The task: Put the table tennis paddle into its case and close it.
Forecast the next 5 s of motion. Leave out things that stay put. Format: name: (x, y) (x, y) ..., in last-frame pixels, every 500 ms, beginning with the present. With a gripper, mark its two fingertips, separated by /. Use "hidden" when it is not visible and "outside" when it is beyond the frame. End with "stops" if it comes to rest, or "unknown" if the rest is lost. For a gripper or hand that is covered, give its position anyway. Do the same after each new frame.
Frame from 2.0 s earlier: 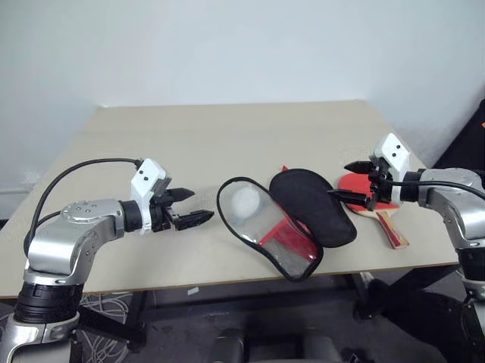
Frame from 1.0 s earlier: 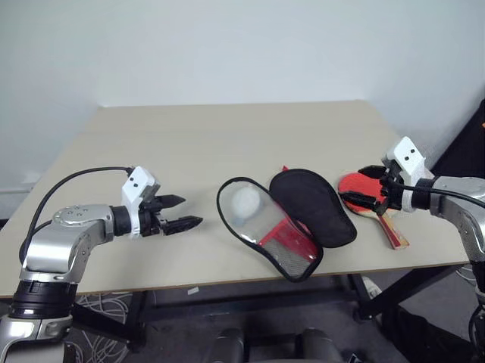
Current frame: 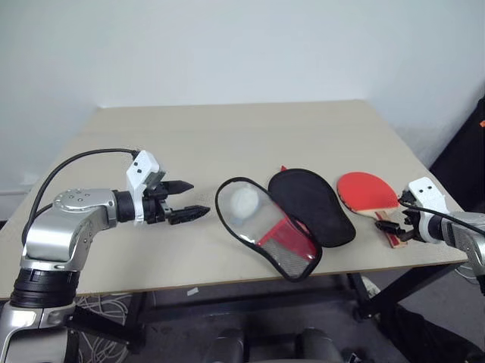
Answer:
red table tennis paddle: (371, 202) (355, 181) (339, 160) (312, 172) (309, 196) (310, 200) stops
red and black paddle case: (286, 221) (286, 221) (286, 221) (286, 221) (286, 221) (286, 221) (286, 221) (286, 221) (308, 200) (314, 209) (316, 209)
left gripper: (194, 186)/(211, 209) (196, 186)/(213, 208) (198, 186)/(214, 208) (199, 186)/(215, 208) (199, 186)/(215, 208) (199, 186)/(215, 208) (173, 191)/(187, 209) (219, 215)/(224, 222) (293, 186)/(299, 194) (290, 226)/(298, 235) (300, 233)/(315, 247)
right gripper: (397, 201)/(374, 223) (380, 191)/(360, 205) (363, 182)/(345, 188) (336, 191)/(319, 198) (330, 204)/(316, 217) (328, 200)/(313, 210) (365, 157)/(341, 174) (372, 138)/(346, 156) (372, 141)/(347, 157) (368, 172)/(352, 200) (359, 173)/(344, 201)

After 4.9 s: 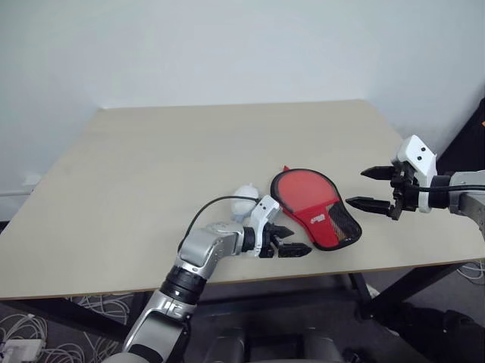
red table tennis paddle: (310, 200) (315, 201) (317, 203) (314, 203) (313, 204) (307, 208) (300, 224) (296, 237) stops
red and black paddle case: (314, 209) (320, 209) (321, 211) (318, 211) (316, 212) (311, 217) (303, 235) (300, 250) stops
left gripper: (295, 233)/(312, 250) (319, 232)/(326, 236) (327, 220)/(332, 223) (318, 216)/(323, 219) (304, 223)/(309, 226) (295, 225)/(300, 229) (286, 247)/(290, 250) (281, 263)/(286, 266) (287, 262)/(293, 265) (283, 243)/(289, 247) (297, 239)/(302, 243)
right gripper: (360, 173)/(345, 200) (355, 175)/(341, 201) (351, 177)/(334, 203) (349, 175)/(332, 201) (347, 176)/(331, 201) (344, 177)/(328, 202) (342, 178)/(326, 204) (341, 179)/(324, 205) (338, 178)/(322, 204) (330, 168)/(314, 194) (289, 148)/(273, 169)

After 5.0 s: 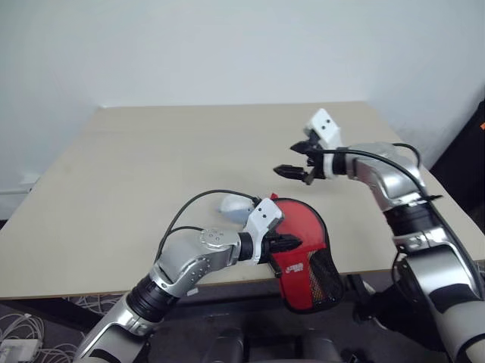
red table tennis paddle: (296, 239) (293, 239) (290, 238) (292, 237) (289, 232) (288, 231) (288, 231) (288, 231) (292, 231) (298, 232) (300, 232)
red and black paddle case: (299, 253) (296, 253) (293, 253) (295, 250) (292, 246) (291, 245) (291, 245) (291, 245) (294, 246) (298, 246) (301, 247)
blue and white plush zipper charm: (237, 207) (234, 208) (231, 209) (233, 206) (231, 200) (224, 188) (251, 174) (285, 167) (321, 178) (340, 196) (345, 210)
left gripper: (297, 239)/(302, 243) (290, 249)/(296, 252) (285, 256)/(290, 258) (287, 254)/(293, 256) (285, 245)/(291, 247) (286, 243)/(291, 245) (286, 243)/(292, 245) (287, 244)/(293, 245) (290, 244)/(296, 247) stops
right gripper: (289, 148)/(273, 169) (262, 175)/(247, 196) (239, 197)/(227, 219) (244, 197)/(232, 208) (244, 191)/(233, 200) (234, 182)/(224, 188) (253, 170)/(244, 180) (285, 162)/(277, 175) (324, 169)/(317, 184) (353, 186)/(341, 198) (359, 203)/(343, 216)

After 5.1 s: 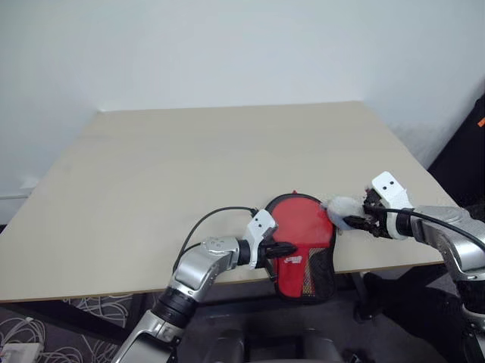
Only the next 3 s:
blue and white plush zipper charm: (345, 213) (358, 209) (358, 213) (356, 220) (357, 225) (361, 250) (361, 288)
right gripper: (359, 206)/(343, 219) (368, 175)/(352, 192) (365, 190)/(352, 207) (363, 206)/(349, 222) (366, 215)/(351, 228) (371, 239)/(355, 254) (366, 272)/(357, 295)

